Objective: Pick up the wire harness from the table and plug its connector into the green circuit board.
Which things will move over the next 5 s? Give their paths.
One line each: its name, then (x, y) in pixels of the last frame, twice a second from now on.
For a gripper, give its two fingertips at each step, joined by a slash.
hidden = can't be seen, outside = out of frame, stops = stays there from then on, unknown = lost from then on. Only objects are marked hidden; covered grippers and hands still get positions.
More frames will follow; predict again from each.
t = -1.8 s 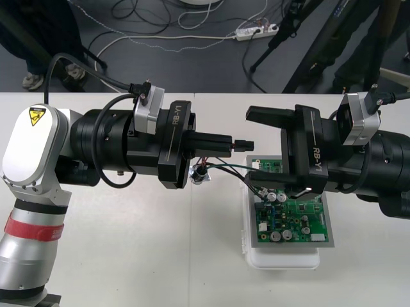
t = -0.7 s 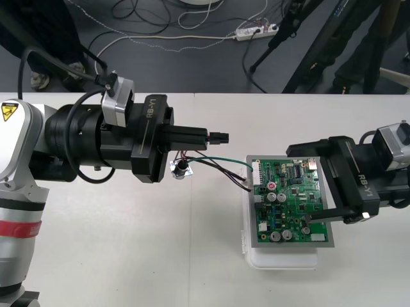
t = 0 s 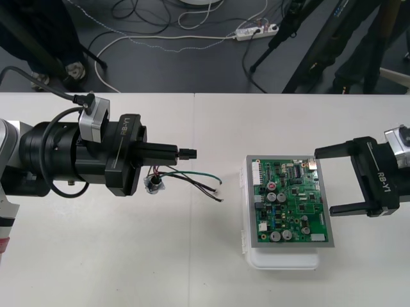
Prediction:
wire harness: (177, 176) (173, 180) (172, 190) (176, 201) (187, 205) (204, 209) (217, 212) (221, 212) (224, 210) (227, 210) (228, 211)
robot's left gripper: (174, 160)/(174, 159) (168, 162)/(168, 161) (167, 182)/(167, 181) (173, 192)/(173, 191) (182, 196)/(182, 195) (202, 200)/(202, 199) (214, 206)/(214, 205) (222, 208)/(222, 207) (225, 204)/(225, 203) (229, 206)/(230, 205) (233, 208)/(233, 207)
robot's right gripper: (328, 205)/(314, 155) (339, 209)/(326, 162) (345, 208)/(336, 164) (354, 207)/(346, 163) (357, 213)/(351, 171) (354, 223)/(346, 181) (348, 227)/(338, 186) (346, 225)/(335, 185) (333, 223)/(324, 184) (332, 224)/(323, 185) (329, 224)/(320, 185)

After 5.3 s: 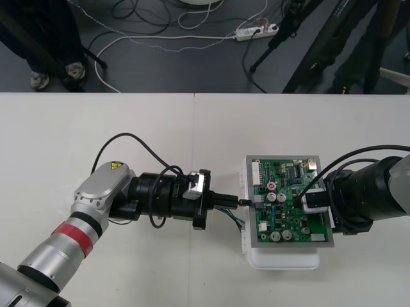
robot's left gripper: (233, 207)/(234, 206) (236, 212)/(236, 211) (237, 211)/(237, 210) (237, 211)/(237, 209) (239, 211)/(239, 210) (240, 212)/(240, 211) (243, 211)/(243, 210) (243, 211)/(243, 210) (243, 212)/(243, 209) (242, 230)/(245, 190) (239, 229)/(241, 187)

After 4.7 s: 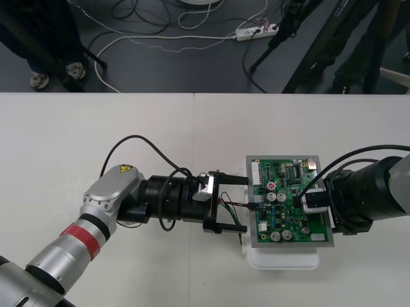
robot's left gripper: (242, 231)/(245, 188) (230, 227)/(232, 186) (189, 222)/(193, 183) (138, 228)/(145, 188) (92, 222)/(99, 180) (53, 214)/(60, 169) (27, 199)/(38, 149) (16, 196)/(28, 144) (19, 192)/(32, 140) stops
robot's right gripper: (329, 224)/(320, 185) (334, 222)/(325, 183) (347, 218)/(340, 178) (362, 206)/(352, 164) (374, 191)/(362, 145) (393, 172)/(385, 122) outside/(404, 115) outside/(409, 112) outside/(406, 124) outside/(407, 127) outside/(407, 128)

